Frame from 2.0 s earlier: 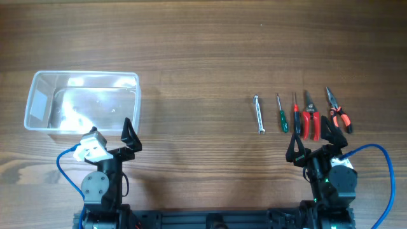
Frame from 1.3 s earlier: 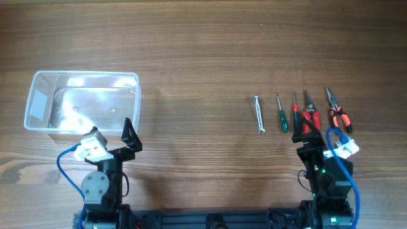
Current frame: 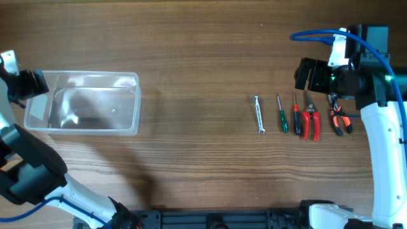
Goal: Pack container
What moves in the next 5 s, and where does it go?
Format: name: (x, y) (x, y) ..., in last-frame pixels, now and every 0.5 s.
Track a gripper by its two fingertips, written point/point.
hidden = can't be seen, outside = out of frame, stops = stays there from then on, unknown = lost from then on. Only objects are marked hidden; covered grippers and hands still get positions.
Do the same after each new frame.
clear plastic container: (83, 102) (83, 102) (95, 97) (146, 97) (201, 100) (205, 105) (195, 105) stops
robot's left gripper: (13, 97)/(46, 87) (30, 90)/(55, 92) (52, 91)/(52, 91) (122, 78)/(122, 78) (163, 81)/(163, 81) (152, 97)/(152, 97) (136, 99)/(150, 100) (101, 74)/(137, 72) (68, 81)/(105, 69) stops
robot's right gripper: (297, 74)/(332, 81) (298, 77)/(334, 83) (298, 78)/(334, 84) (298, 78)/(334, 84) (298, 81)/(334, 87) (298, 81)/(334, 88) (298, 81)/(334, 87) (301, 75)/(337, 82) (346, 82)/(382, 86) (320, 117)/(341, 119) (327, 119)/(328, 119)

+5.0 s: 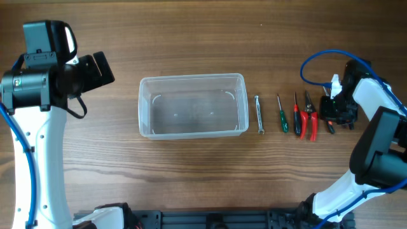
orange and black needle-nose pliers: (336, 112) (329, 42) hidden (176, 96) (178, 99) stops
red-handled cutters: (308, 116) (308, 116) (308, 116) (308, 116) (308, 116) (308, 116) (308, 116) (308, 116) (308, 116) (309, 116) (263, 99)
robot's right gripper: (327, 119)/(328, 119) (309, 52)/(311, 52) (183, 109)/(183, 107) (179, 103)/(179, 101) (190, 105)/(199, 82) (310, 70)/(341, 72) (303, 110)/(317, 112) (297, 126)/(309, 129) (306, 122)/(314, 126) (302, 124)/(303, 125) (286, 74)/(288, 74)

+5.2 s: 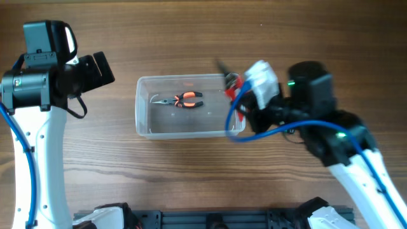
red-handled cutters: (232, 88) (202, 96) (209, 90) stops
red and black screwdriver: (293, 114) (293, 114) (293, 114) (299, 116) (310, 120) (314, 122) (315, 123) (316, 125) (316, 125) hidden hidden
green screwdriver: hidden (282, 114) (282, 114) (288, 115) (298, 116) stops
robot's right gripper: (231, 105)/(232, 103) (211, 101)/(212, 99) (231, 65)/(247, 51) (268, 110)/(284, 112) (278, 109)/(292, 114) (318, 105)/(337, 114) (325, 116)/(340, 128) (315, 132)/(323, 138) (310, 102)/(314, 104) (208, 118)/(210, 114) (208, 113)/(209, 108)

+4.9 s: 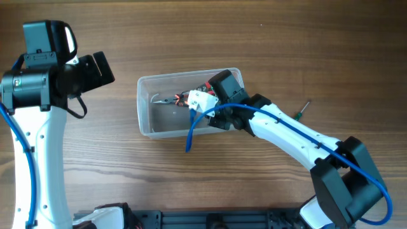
clear plastic container: (192, 103) (192, 103) (192, 103) (192, 103) (192, 103) (192, 103) (192, 103) (192, 111) stops
orange and black needle-nose pliers: (179, 100) (179, 100) (179, 100) (179, 100) (179, 100) (179, 100) (179, 100) (179, 111) stops
red-handled cutters: (209, 90) (209, 91) (209, 91) (209, 91) (209, 91) (209, 91) (209, 91) (210, 100) stops
red and black screwdriver: hidden (203, 105) (203, 105) (203, 105) (203, 105) (203, 105) (203, 105) hidden (201, 123) stops
green screwdriver: (298, 116) hidden (298, 116) (298, 116) (298, 117) (284, 92) hidden (172, 128) stops
robot's right gripper: (208, 113)/(208, 108) (210, 83)/(225, 63) (267, 103)/(290, 106) (280, 118)/(301, 129) (291, 119)/(299, 125) (292, 110)/(294, 111) (181, 121)/(182, 118) (193, 121)/(195, 104) (290, 79)/(311, 82) (258, 101)/(270, 103) (260, 104)/(261, 104)

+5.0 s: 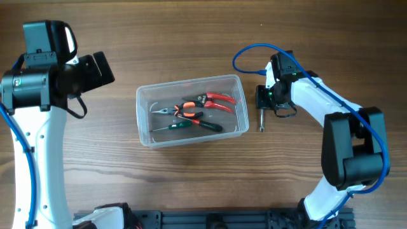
red-handled cutters: (210, 101) (210, 101) (210, 101) hidden (213, 109) stops
small silver wrench: (261, 113) (259, 80) (205, 130) (204, 136) stops
robot's left gripper: (68, 81)/(105, 69) (68, 81)/(105, 69) (68, 81)/(105, 69) (68, 81)/(105, 69) (68, 81)/(105, 69) (68, 81)/(105, 69) (68, 81)/(105, 69) (68, 81)/(105, 69) (67, 81)/(105, 69) (70, 126)/(106, 113) (92, 138)/(122, 127)
robot's right gripper: (260, 104)/(261, 104) (248, 67)/(250, 67) (194, 133)/(194, 132) (198, 96)/(223, 64) (244, 74)/(283, 56) (306, 77)/(358, 66) (282, 136)/(316, 127) (276, 140)/(308, 131) stops

